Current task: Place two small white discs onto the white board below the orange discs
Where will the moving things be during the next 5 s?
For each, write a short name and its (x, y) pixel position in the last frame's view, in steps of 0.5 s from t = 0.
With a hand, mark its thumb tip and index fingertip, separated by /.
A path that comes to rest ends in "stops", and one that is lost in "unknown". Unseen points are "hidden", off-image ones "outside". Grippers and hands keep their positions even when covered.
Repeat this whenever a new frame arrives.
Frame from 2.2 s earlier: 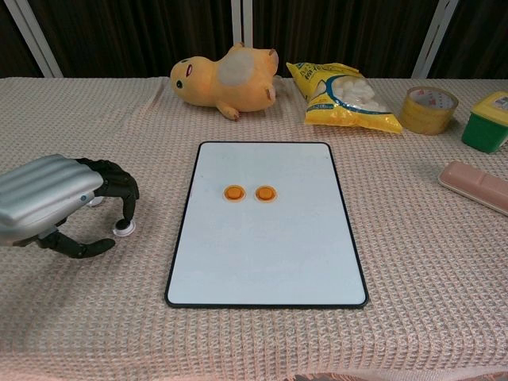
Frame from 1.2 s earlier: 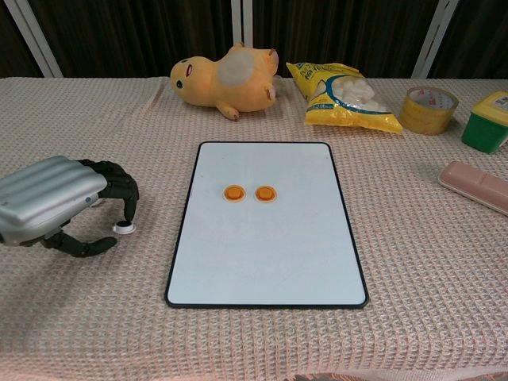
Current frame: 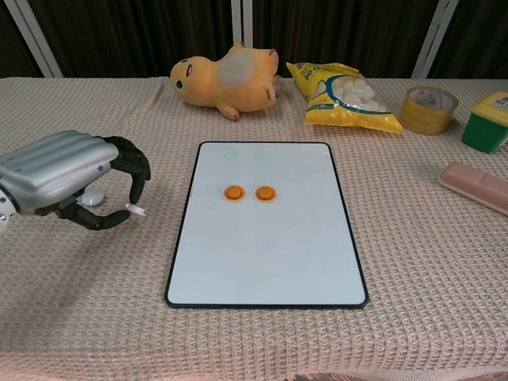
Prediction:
small white disc: (136, 210) (88, 230) (113, 237) (119, 233) (119, 233) (119, 233) (118, 234) (134, 225) (191, 212) (271, 214) (266, 214)
left robot hand: (129, 213)/(133, 202) (81, 233)/(89, 223) (110, 240)/(129, 231) (113, 235)/(169, 182) (106, 250)/(143, 212) (106, 250)/(135, 221) (108, 248)/(131, 225) (128, 237)/(145, 217) (185, 223)/(201, 204) (266, 225)/(280, 207) (262, 222)/(275, 207)

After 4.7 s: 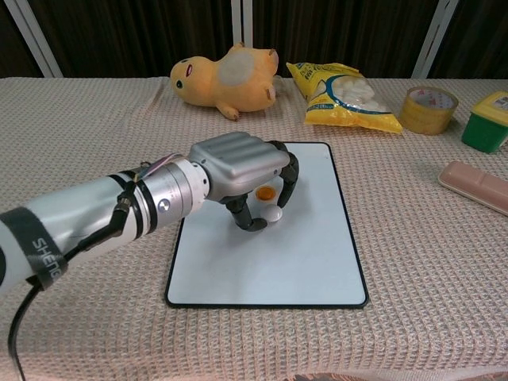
small white disc: (271, 214) (263, 214) (261, 217) stops
small white disc: hidden hidden hidden (93, 198) (93, 198) (93, 198) (93, 198) (94, 197) (101, 194) (182, 205) (221, 216)
left robot hand: (266, 223)/(280, 206) (259, 221)/(271, 207) (254, 222)/(277, 201) (196, 183)/(221, 155) (118, 190)/(142, 158) (90, 202)/(109, 177) (89, 209)/(105, 187) (92, 208)/(104, 190) (100, 205)/(110, 187) (179, 216)/(192, 197) (218, 226)/(232, 208)

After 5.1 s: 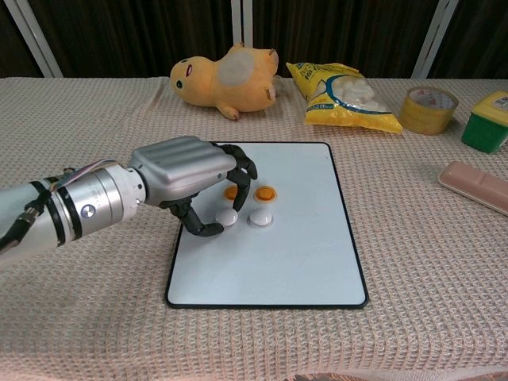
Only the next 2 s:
left robot hand: (223, 228)/(237, 210) (225, 226)/(238, 209) (228, 224)/(240, 207) (225, 225)/(237, 208) (225, 227)/(256, 201)

